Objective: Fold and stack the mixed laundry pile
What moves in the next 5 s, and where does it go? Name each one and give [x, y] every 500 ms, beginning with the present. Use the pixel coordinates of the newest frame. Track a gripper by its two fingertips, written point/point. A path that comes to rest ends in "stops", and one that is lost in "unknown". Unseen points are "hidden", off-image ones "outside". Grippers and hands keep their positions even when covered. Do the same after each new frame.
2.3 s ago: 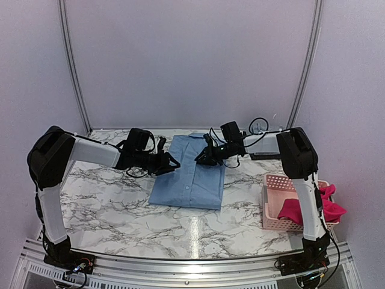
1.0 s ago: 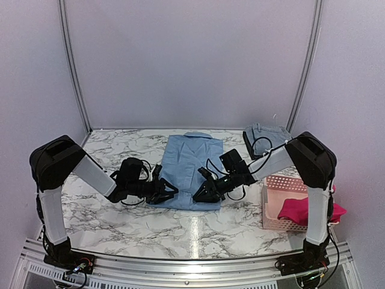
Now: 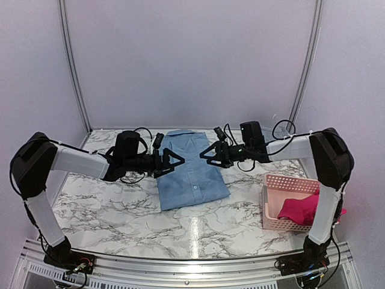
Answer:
light blue button-up shirt: [187, 170] [187, 171] [188, 172] [187, 172] [186, 176] [187, 176] [190, 177] [194, 182] [191, 197] [184, 217] [185, 219]
robot's left gripper: [174, 169]/[184, 162] [180, 179]/[191, 169] [179, 165]/[189, 156] [180, 168]/[189, 158] [151, 136]/[167, 134] [162, 183]/[172, 204] [176, 203]/[179, 219] [177, 206]/[177, 206] [173, 206]/[173, 206] [172, 198]/[172, 198] [173, 204]/[173, 204]
robot's right gripper: [200, 156]/[207, 162] [195, 173]/[201, 180] [193, 166]/[200, 173] [190, 173]/[196, 180] [191, 156]/[196, 159] [179, 166]/[181, 167] [184, 182]/[186, 182] [184, 188]/[186, 188] [185, 201]/[186, 201] [176, 235]/[178, 233] [187, 176]/[191, 175]

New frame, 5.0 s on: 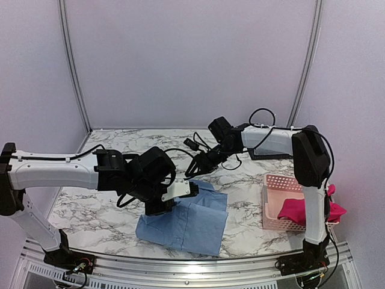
light blue button-up shirt: [185, 219] [188, 212] [189, 211] [189, 210] [188, 209] [186, 207] [183, 204] [183, 201] [183, 199] [183, 189] [180, 192]
robot's left gripper: [173, 204]/[173, 204] [181, 184]/[181, 184] [174, 159]/[183, 177] [160, 168]/[174, 175] [167, 177]/[169, 177] [167, 178]/[167, 178] [161, 173]/[161, 173] [159, 178]/[159, 178] [159, 180]/[159, 180] [156, 164]/[156, 164] [153, 177]/[153, 177]
robot's right gripper: [187, 176]/[191, 175] [192, 187]/[196, 187] [210, 156]/[217, 158] [222, 177]/[230, 179] [218, 196]/[224, 196] [218, 189]/[219, 189] [216, 179]/[216, 179] [214, 182]/[214, 182] [212, 178]/[212, 178] [210, 162]/[210, 162] [202, 166]/[202, 166]

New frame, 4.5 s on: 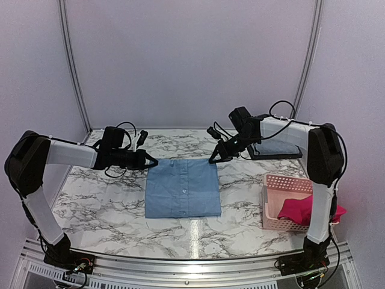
light blue button-up shirt: [183, 189] [180, 192] [177, 196] [174, 186] [173, 188] stops
robot's left gripper: [157, 163]/[157, 163] [153, 177]/[153, 177] [155, 175]/[155, 175] [149, 164]/[149, 164] [130, 155]/[144, 149] [138, 128]/[149, 119] [157, 168]/[167, 155] [148, 167]/[158, 154] [160, 172]/[171, 161] [156, 186]/[166, 176] [146, 181]/[156, 170]
robot's right gripper: [210, 162]/[210, 162] [202, 166]/[202, 166] [205, 178]/[205, 178] [199, 162]/[199, 162] [206, 143]/[221, 142] [204, 110]/[213, 114] [179, 159]/[185, 169] [191, 155]/[197, 165] [183, 170]/[189, 178] [190, 186]/[196, 195] [195, 178]/[201, 187]

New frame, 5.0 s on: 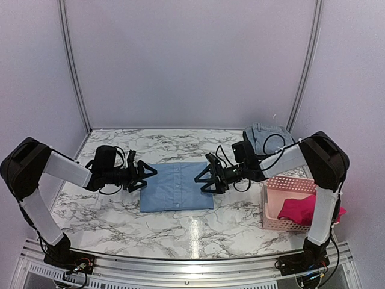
light blue button-up shirt: [176, 188] [176, 188] [176, 188] [176, 188] [176, 188] [175, 188] [175, 188] [176, 189] [182, 190] [223, 178] [226, 179]
robot's left gripper: [146, 183]/[156, 172] [159, 183]/[169, 175] [146, 197]/[156, 188] [161, 167]/[177, 174] [196, 200]/[201, 211] [199, 207]/[199, 207] [200, 197]/[200, 197] [200, 197]/[200, 197] [175, 169]/[194, 183] [157, 170]/[178, 180] [129, 160]/[152, 166]
robot's right gripper: [195, 180]/[202, 189] [184, 180]/[191, 187] [189, 196]/[196, 204] [210, 160]/[217, 169] [218, 164]/[228, 175] [219, 175]/[231, 187] [203, 183]/[213, 197] [194, 179]/[198, 186] [200, 180]/[200, 180] [236, 162]/[236, 162] [247, 125]/[247, 125]

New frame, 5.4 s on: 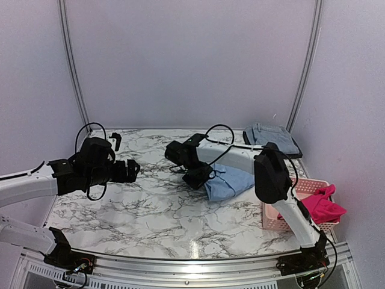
light blue button-up shirt: [227, 179] [207, 182] [204, 183] [193, 189] [192, 192] [191, 193] [190, 190] [186, 188] [187, 187] stops
robot's left gripper: [117, 166]/[140, 168] [129, 179]/[148, 176] [177, 183]/[185, 181] [157, 194]/[162, 193] [157, 174]/[167, 172] [166, 175]/[170, 175] [163, 171]/[163, 171] [159, 177]/[159, 177] [155, 157]/[171, 164] [199, 201]/[203, 216] [207, 206]/[207, 207]
robot's right gripper: [203, 182]/[204, 181] [182, 152]/[196, 151] [216, 193]/[223, 193] [196, 203]/[203, 202] [224, 175]/[233, 178] [225, 182]/[230, 184] [224, 169]/[224, 169] [218, 173]/[219, 173] [220, 145]/[230, 147] [231, 173]/[241, 180] [230, 176]/[239, 186]

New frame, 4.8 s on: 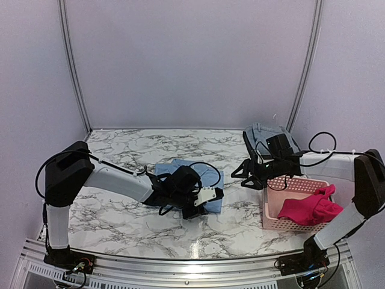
light blue button-up shirt: [188, 187] [187, 183] [187, 180] [186, 181] [185, 167] [205, 154] [226, 140] [240, 137] [254, 133] [268, 129] [273, 135]
robot's left gripper: [205, 204]/[207, 214] [209, 196]/[209, 196] [209, 183]/[209, 183] [207, 185]/[207, 185] [182, 162]/[199, 173] [161, 166]/[180, 174] [158, 165]/[177, 174] [157, 166]/[175, 176] [156, 167]/[175, 177] [155, 167]/[174, 177] [155, 164]/[175, 173]
robot's right gripper: [232, 175]/[241, 183] [222, 180]/[233, 194] [210, 176]/[217, 189] [208, 172]/[211, 180] [201, 150]/[201, 150] [219, 134]/[219, 134] [237, 120]/[237, 120] [251, 108]/[251, 108] [266, 98]/[266, 98] [282, 114]/[282, 114] [286, 119]/[299, 122]

